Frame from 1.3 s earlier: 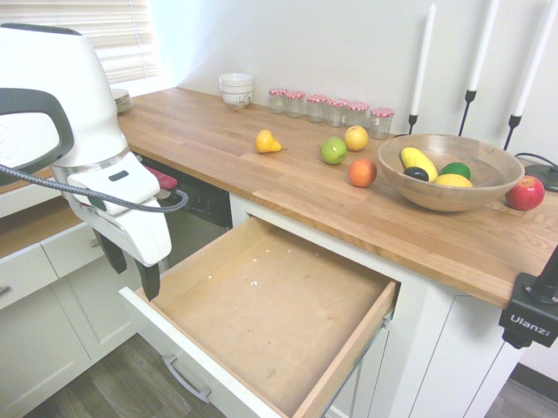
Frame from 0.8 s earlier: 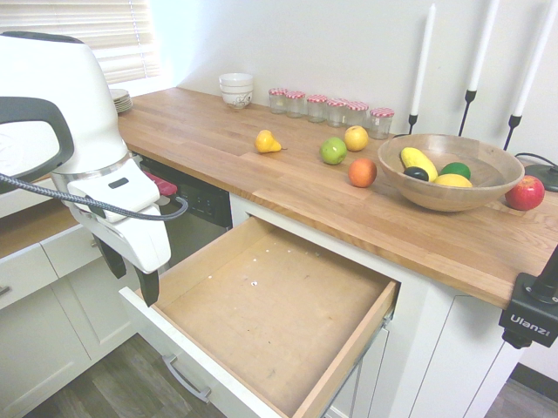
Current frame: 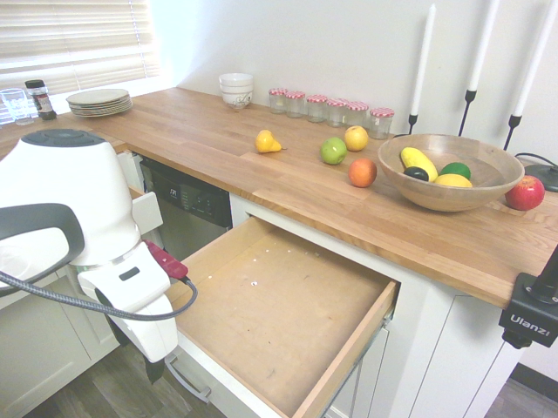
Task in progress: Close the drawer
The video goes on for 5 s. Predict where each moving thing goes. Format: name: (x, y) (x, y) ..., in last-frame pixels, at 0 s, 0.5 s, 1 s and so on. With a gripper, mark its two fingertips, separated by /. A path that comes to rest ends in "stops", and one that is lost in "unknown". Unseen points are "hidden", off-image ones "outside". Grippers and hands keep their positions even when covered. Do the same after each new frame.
white-fronted wooden drawer: (265, 319) (265, 319) (265, 319) (265, 319) (265, 319) (266, 318) (272, 312) (282, 303) (297, 289) (311, 278) (321, 269)
robot gripper: (124, 346)/(153, 383) (135, 378)/(156, 400) (146, 409)/(158, 416) (159, 405)/(166, 411) (168, 402)/(173, 406) (171, 399)/(175, 402) (182, 385)/(186, 389) (201, 363)/(205, 366) (224, 330)/(228, 333) (245, 303)/(249, 306) (262, 290)/(265, 293)

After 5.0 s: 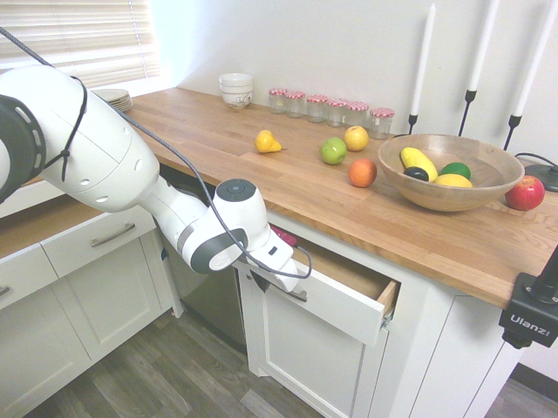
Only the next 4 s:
white-fronted wooden drawer: (321, 269) (327, 264) (330, 262) (330, 261) (333, 259) (336, 256) stops
robot gripper: (262, 290)/(265, 293) (272, 279)/(275, 282) (275, 274)/(278, 277) (273, 270)/(277, 273) (277, 264)/(281, 267) (285, 263)/(289, 266) (286, 271)/(290, 273) (255, 295)/(259, 297) (213, 320)/(218, 324)

